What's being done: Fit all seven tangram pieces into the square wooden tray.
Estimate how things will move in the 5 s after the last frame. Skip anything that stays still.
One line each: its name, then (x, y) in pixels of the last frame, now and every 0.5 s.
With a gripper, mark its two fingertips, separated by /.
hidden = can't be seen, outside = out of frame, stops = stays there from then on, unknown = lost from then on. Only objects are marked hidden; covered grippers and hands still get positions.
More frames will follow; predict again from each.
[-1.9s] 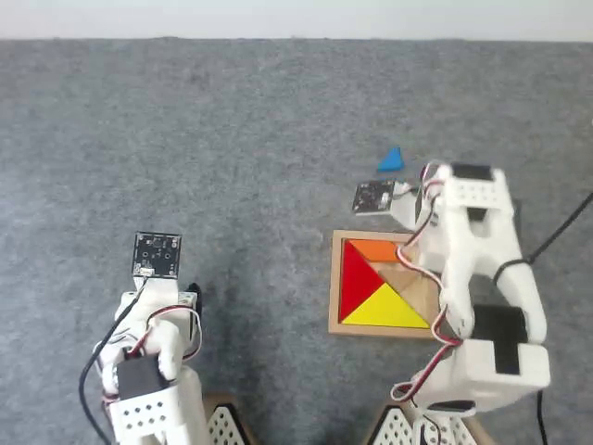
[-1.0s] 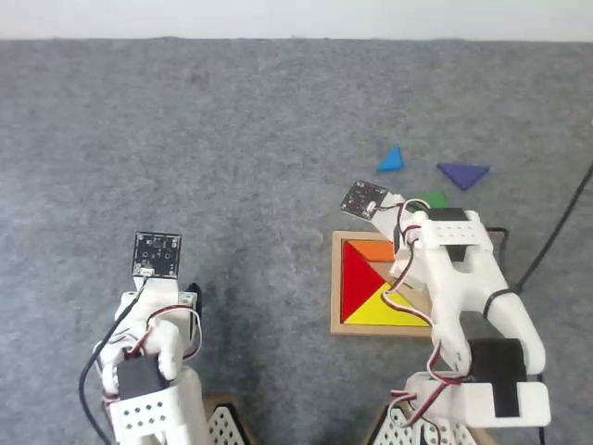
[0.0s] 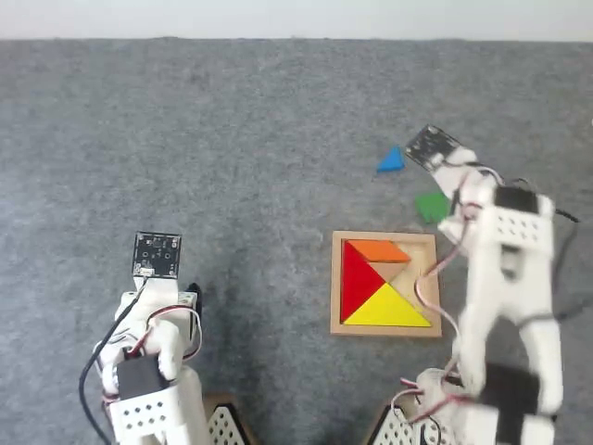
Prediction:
green square piece: (433, 207) hidden (433, 207) hidden hidden hidden (511, 299) hidden hidden hidden hidden
right gripper: (451, 232)/(470, 216) (428, 214)/(448, 198) (423, 210)/(446, 197) (446, 237)/(472, 226) (469, 264)/(498, 256) (493, 290)/(524, 286) (502, 305)/(530, 290) (501, 307)/(530, 294) (497, 306)/(528, 298) (471, 300)/(499, 287) (440, 292)/(463, 273)

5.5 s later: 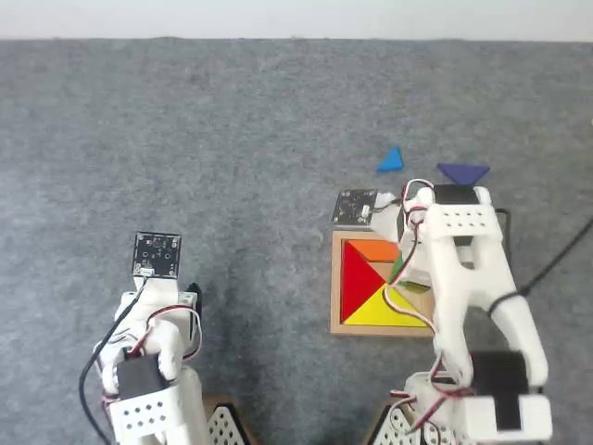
right gripper: (409, 285)/(427, 260) (405, 285)/(425, 261) (404, 289)/(423, 264) (404, 293)/(424, 268) (405, 292)/(426, 267) (429, 262)/(454, 241) (459, 210)/(485, 194) (450, 183)/(476, 169) (450, 173)/(476, 163) (455, 175)/(479, 167) (467, 175)/(490, 176)

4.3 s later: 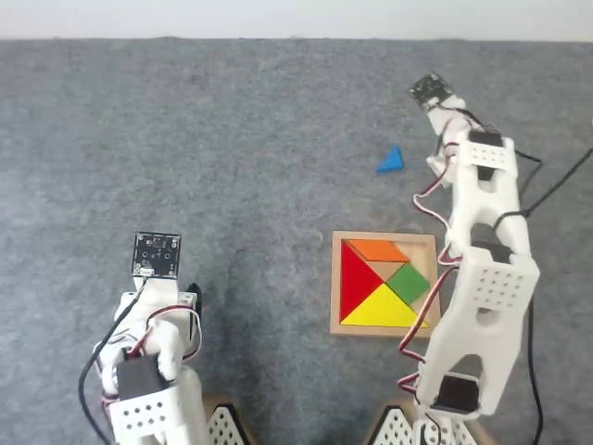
purple triangle piece: hidden hidden hidden hidden hidden (503, 202) (500, 203) (495, 203) (491, 204) (475, 203) (445, 236)
right gripper: (450, 174)/(474, 163) (462, 175)/(486, 172) (475, 176)/(497, 181) (486, 176)/(507, 188) (494, 178)/(514, 191) (497, 183)/(517, 198) (494, 186)/(514, 200) (489, 188)/(510, 201) (484, 191)/(506, 202) (465, 192)/(488, 195) (445, 207)/(467, 200)

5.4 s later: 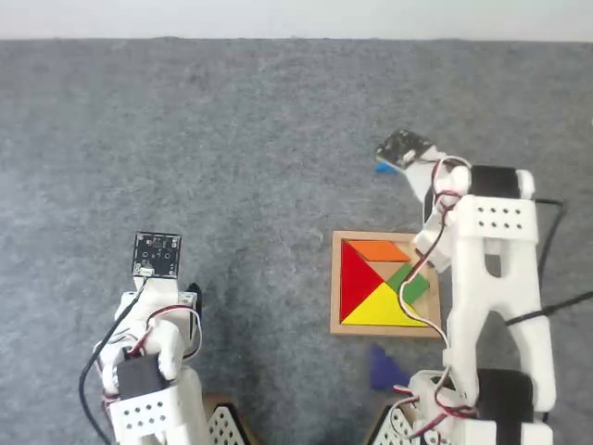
right gripper: (433, 261)/(449, 250) (458, 280)/(476, 266) (453, 323)/(473, 305) (425, 343)/(438, 319) (423, 278)/(444, 260) (408, 187)/(432, 178) (388, 162)/(413, 160) (385, 164)/(408, 164) (389, 171)/(411, 169) stops

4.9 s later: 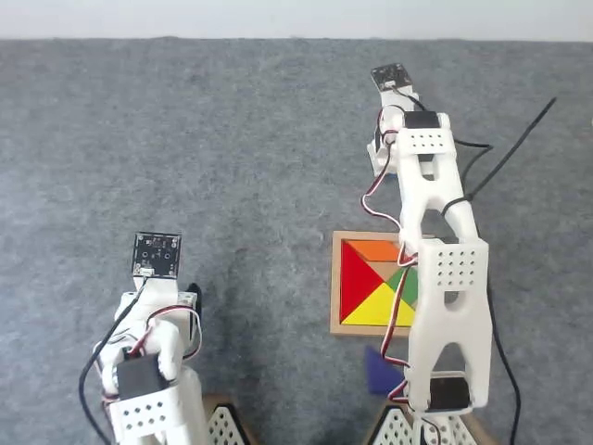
small blue triangle piece: (398, 169) (400, 173) (422, 186) hidden (465, 285) (450, 295) (439, 307) (418, 286) (427, 301) hidden (417, 313)
right gripper: (388, 170)/(409, 165) (391, 172)/(410, 168) (411, 184)/(429, 177) (455, 233)/(471, 221) (453, 283)/(471, 271) (439, 289)/(458, 279) (431, 299)/(451, 293) (422, 292)/(428, 273) (439, 300)/(424, 286) (433, 297)/(414, 289) (427, 304)/(410, 286)

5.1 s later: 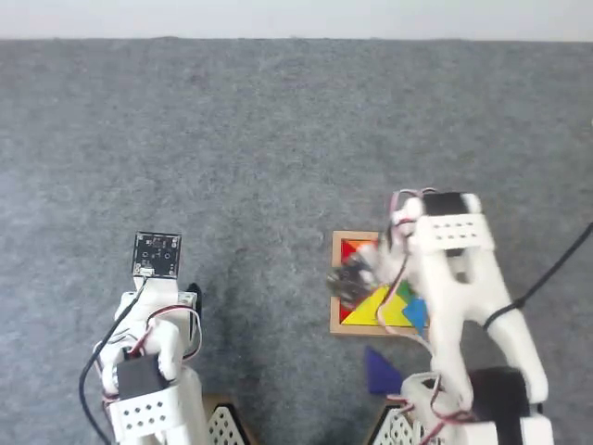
left gripper: (174, 283)/(194, 284) (174, 283)/(194, 284) (174, 283)/(194, 284) (174, 283)/(194, 284) (206, 281)/(230, 287) (257, 293)/(282, 310) (245, 254)/(276, 273) (243, 245)/(274, 260) (285, 248)/(310, 263) (329, 228)/(350, 245) (332, 230)/(353, 247)
right gripper: (425, 306)/(410, 286) (419, 315)/(417, 289) (423, 310)/(422, 285) (441, 300)/(455, 278) (476, 307)/(501, 299) (511, 320)/(538, 321) (523, 328)/(549, 331) (518, 330)/(544, 331) stops

